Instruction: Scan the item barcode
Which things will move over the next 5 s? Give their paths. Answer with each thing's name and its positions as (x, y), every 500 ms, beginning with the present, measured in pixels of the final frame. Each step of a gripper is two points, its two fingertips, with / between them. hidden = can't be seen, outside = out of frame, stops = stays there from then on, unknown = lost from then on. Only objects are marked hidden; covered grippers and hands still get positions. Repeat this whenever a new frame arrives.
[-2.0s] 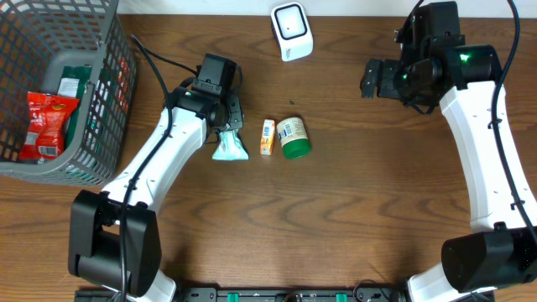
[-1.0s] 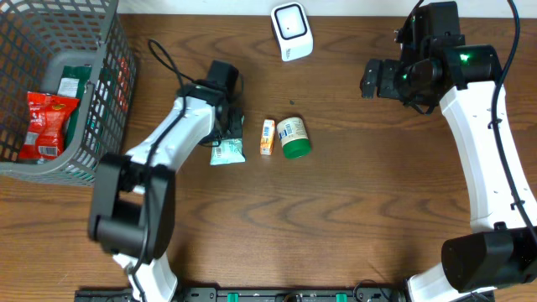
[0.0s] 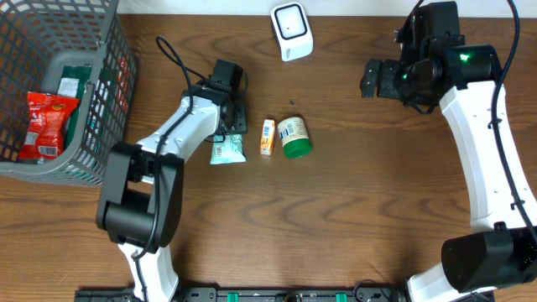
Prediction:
red snack bag: (47, 126) (47, 126) (47, 126) (47, 126) (47, 126) (47, 126) (47, 126) (47, 126) (44, 124) (31, 116) (11, 86)
robot's left gripper: (218, 126)/(239, 124) (223, 127)/(224, 127) (232, 154)/(233, 153) (220, 152)/(241, 150) (101, 54)/(143, 41) outside/(43, 78) (37, 130)/(75, 115) (43, 137)/(79, 124) (43, 131)/(61, 125) (43, 125)/(45, 125) outside

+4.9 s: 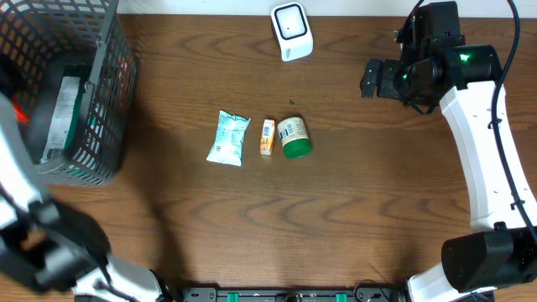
light teal packet: (228, 138) (228, 138) (228, 138) (229, 138) (232, 138) (235, 138) (235, 138) (236, 138) (238, 138) stops
red snack bag: (7, 94) (27, 52) (158, 103) (197, 131) (199, 134) (197, 133) (201, 135) (202, 136) stops
robot's left gripper: outside (41, 61)/(43, 60) (183, 109)/(184, 109) (193, 130)/(194, 130) (212, 134)/(213, 134) (194, 127)/(203, 126) (190, 117)/(198, 116) (207, 129)/(208, 129) (204, 131)/(206, 130) (208, 115)/(210, 114) (207, 124)/(223, 122)

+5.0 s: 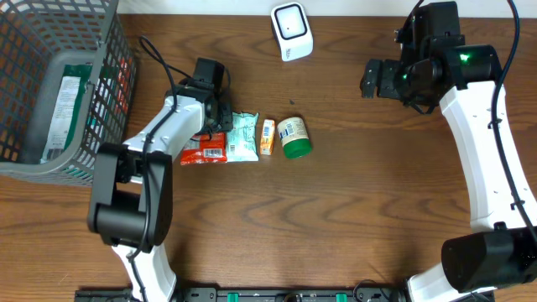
robot's left gripper: (207, 124)/(223, 122) (204, 135)/(212, 134) (198, 161)/(205, 161) (212, 136)/(213, 135) (216, 151)/(218, 150) (206, 149)/(208, 149) (201, 151)/(203, 151) (139, 71)/(169, 62) outside/(23, 58) (29, 108)/(64, 87) (68, 124)/(101, 110)

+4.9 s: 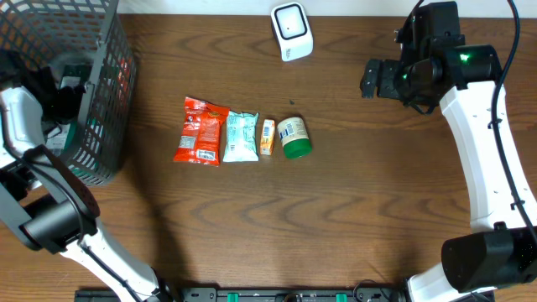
green and white 3M package: (66, 113) (66, 113) (66, 113) (57, 92) (31, 63) (130, 75) (250, 81) (333, 92) (353, 113) (338, 129) (338, 129)
robot's left gripper: (62, 123)/(95, 107) (75, 128)/(110, 119) (82, 124)/(95, 121) (70, 106)/(72, 105) outside (121, 71)/(123, 70) (252, 82)/(255, 81) (358, 103)/(360, 102) (358, 119)/(361, 119) (347, 115)/(377, 114) (282, 105)/(315, 113)
robot's right gripper: (363, 84)/(406, 91) (363, 84)/(406, 91) (363, 84)/(406, 91) (363, 84)/(406, 91) (363, 84)/(406, 91) (363, 84)/(406, 91) (364, 79)/(407, 85) (467, 88)/(502, 118) (472, 94)/(505, 124) (468, 93)/(502, 123) (428, 101)/(465, 123)

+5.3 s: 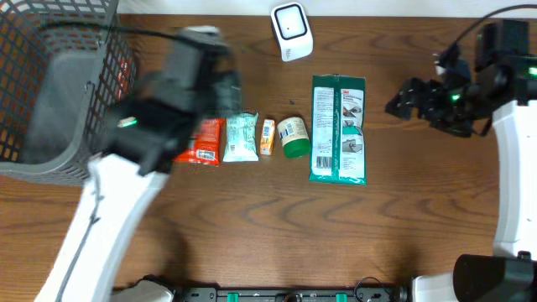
red stick sachet: (122, 86) (122, 86) (122, 86) (122, 86) (122, 86) (121, 86) (111, 83) (98, 81) (62, 54) (101, 39) (198, 56)
robot's left gripper: (199, 85)/(236, 84) (13, 76)/(50, 48) (11, 49)/(44, 27) (66, 75)/(102, 63) (84, 82)/(115, 72) (98, 90)/(120, 85) (105, 95)/(124, 93) (94, 103)/(97, 103) (72, 83)/(73, 82) (91, 55)/(93, 54) (205, 79)/(206, 78)
robot's right gripper: (389, 108)/(428, 122) (376, 111)/(417, 120) stops

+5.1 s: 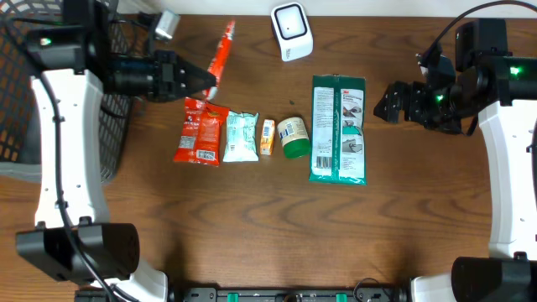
red stick sachet: (220, 60) (246, 69) (250, 61) (256, 61) (257, 72) (259, 98) (263, 147) (263, 158) stops
robot's left gripper: (216, 81)/(217, 81) (240, 87)/(240, 87) (245, 82)/(245, 82) (249, 81)/(249, 81) (249, 81)/(249, 81) (249, 74)/(249, 74) (244, 86)/(245, 86) (197, 109)/(203, 108) (153, 103)/(182, 96) stops
robot's right gripper: (377, 111)/(418, 120) (377, 88)/(416, 96) (312, 74)/(322, 68) (260, 80)/(272, 70) (252, 69)/(260, 65) (256, 66)/(256, 66) (273, 99)/(278, 99) (289, 135)/(309, 130) (255, 185)/(276, 175) (252, 177)/(269, 169) (261, 178)/(264, 177)

